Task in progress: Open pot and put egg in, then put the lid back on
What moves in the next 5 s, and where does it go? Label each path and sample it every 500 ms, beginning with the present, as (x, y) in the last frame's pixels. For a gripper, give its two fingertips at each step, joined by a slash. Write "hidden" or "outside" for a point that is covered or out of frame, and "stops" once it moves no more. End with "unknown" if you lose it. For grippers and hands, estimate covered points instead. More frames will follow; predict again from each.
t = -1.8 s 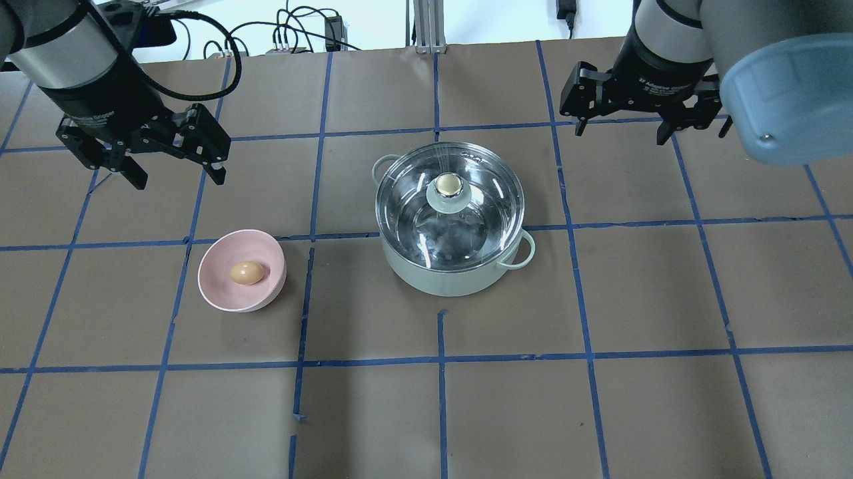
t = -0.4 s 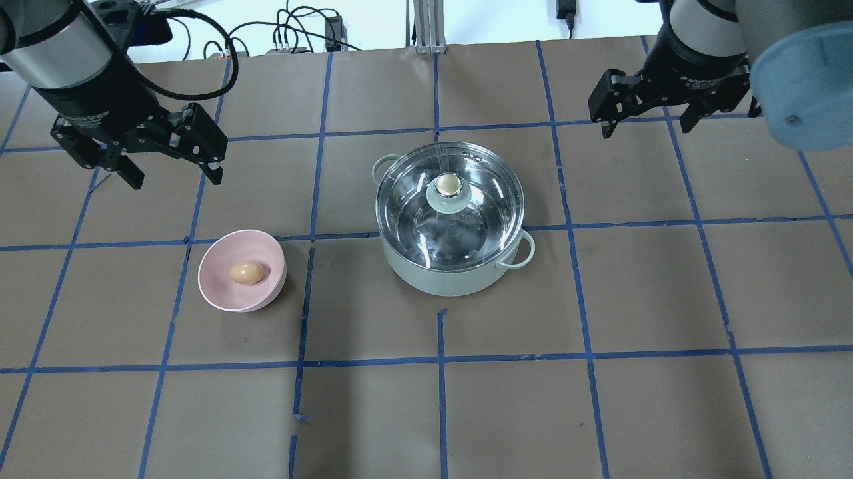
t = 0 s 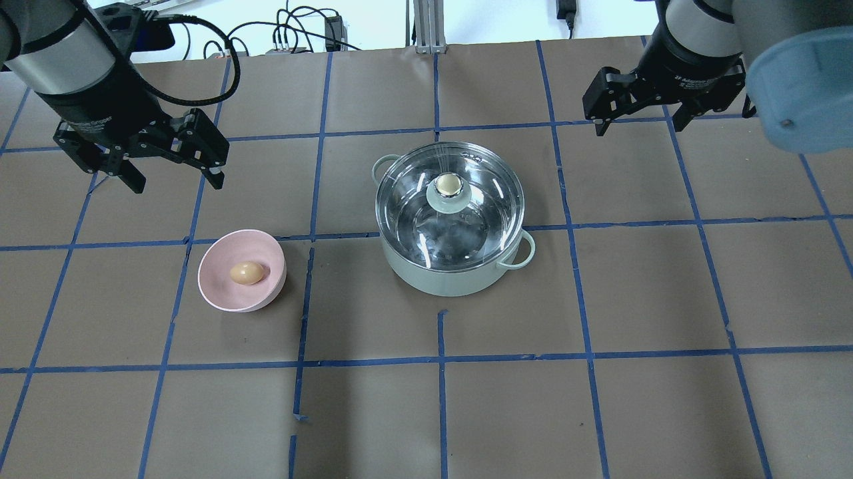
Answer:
robot's left gripper: (147, 190)/(219, 185) (147, 190)/(218, 186) (146, 190)/(218, 186) (147, 191)/(218, 186) (147, 191)/(219, 187) (155, 196)/(225, 192) (174, 204)/(237, 202) (197, 227)/(254, 229) (200, 243)/(255, 247) (196, 254)/(250, 257) (198, 264)/(248, 267)

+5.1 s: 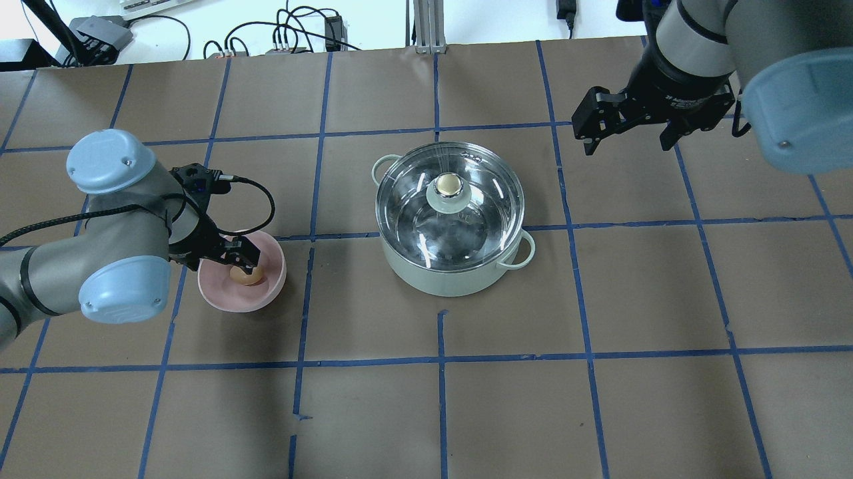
robot's left gripper: (202, 266)/(251, 269) (211, 267)/(258, 272) (218, 265)/(261, 277) (226, 262)/(263, 283) (229, 259)/(262, 284) (233, 254)/(258, 288) (239, 255)/(258, 292) stops
robot's right gripper: (590, 147)/(661, 144) (583, 151)/(653, 148) (582, 156)/(651, 153) (581, 158)/(650, 155) (581, 158)/(650, 155) (581, 158)/(650, 155) (581, 158)/(650, 154) (581, 158)/(650, 155) (581, 158)/(650, 155) (557, 158)/(626, 157) (476, 171)/(542, 172)

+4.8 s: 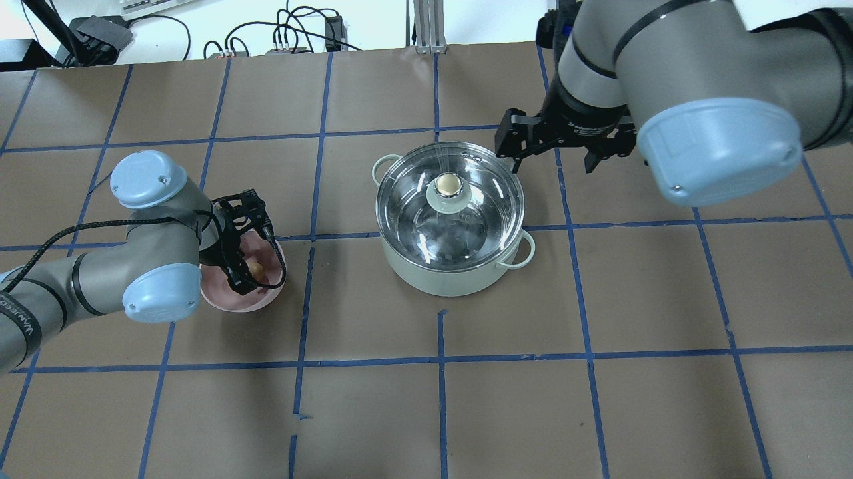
brown egg: (251, 271) (251, 271) (251, 270) (250, 267) (249, 262) (243, 251) (246, 233) (278, 209) (310, 185) (344, 167) (384, 177)
glass lid with knob: (449, 205) (449, 205) (449, 205) (449, 205) (451, 204) (462, 195) (487, 178) (525, 162) (563, 146) (597, 133) (613, 134)
robot's left gripper: (243, 259)/(257, 286) (245, 262)/(256, 285) (246, 264)/(255, 283) (244, 260)/(255, 279) (243, 257)/(254, 276) (238, 246)/(250, 265) (226, 232)/(241, 249) (240, 198)/(261, 211) (278, 180)/(304, 187) (339, 160)/(367, 161) (385, 170)/(414, 169)
robot's right gripper: (515, 166)/(583, 167) (428, 181)/(490, 183) (420, 185)/(479, 187) (418, 183)/(473, 184) (430, 186)/(469, 186) (448, 177)/(479, 177) (468, 152)/(501, 153) (526, 115)/(561, 118) (562, 106)/(598, 109) (588, 102)/(624, 104) (612, 102)/(649, 102)

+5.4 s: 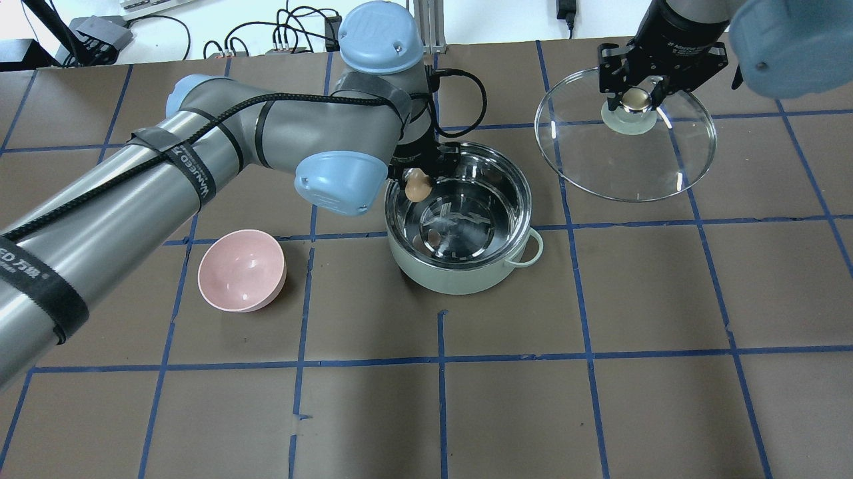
brown egg: (417, 185) (420, 192) (421, 197) (420, 199) (418, 208) stops
glass lid with knob: (625, 134) (619, 141) (617, 143) (615, 142) (614, 142) (595, 146) (513, 172) (469, 192) (451, 203) stops
robot's left gripper: (407, 183)/(434, 182) (410, 189)/(437, 190) (410, 193)/(437, 193) (409, 195)/(436, 196) (386, 175)/(437, 175) (307, 154)/(365, 151) (212, 165)/(278, 161) (178, 177)/(250, 174) (170, 174)/(243, 171) (171, 181)/(245, 177) (172, 181)/(246, 177)
robot's right gripper: (614, 104)/(650, 104) (609, 113)/(645, 113) (606, 114)/(642, 114) (604, 113)/(640, 114) (604, 113)/(639, 114) (589, 116)/(624, 118) (504, 139)/(538, 143) (436, 169)/(468, 174) stops

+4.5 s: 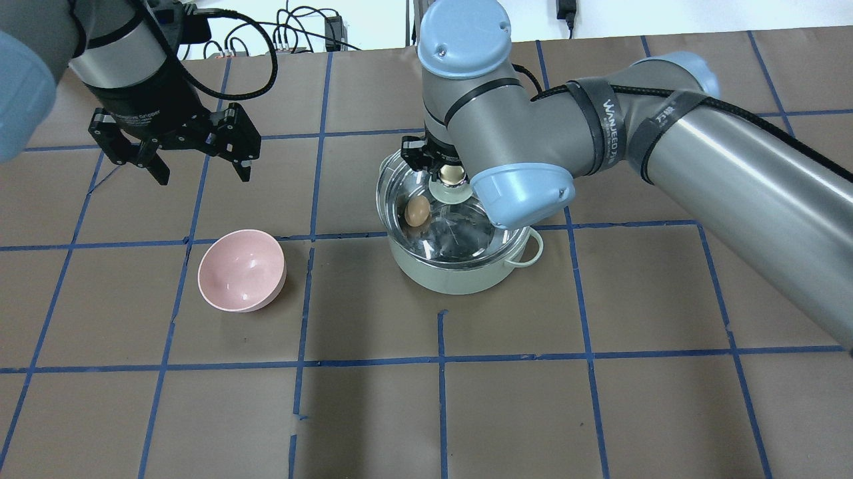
robot's right gripper: (438, 175)/(469, 177) (438, 175)/(468, 177) (439, 176)/(469, 178) (442, 175)/(473, 176) (443, 176)/(474, 178) (442, 177)/(473, 179) (442, 177)/(472, 179) (439, 175)/(476, 178) (438, 172)/(479, 176) (467, 141)/(512, 147) (512, 123)/(577, 132)

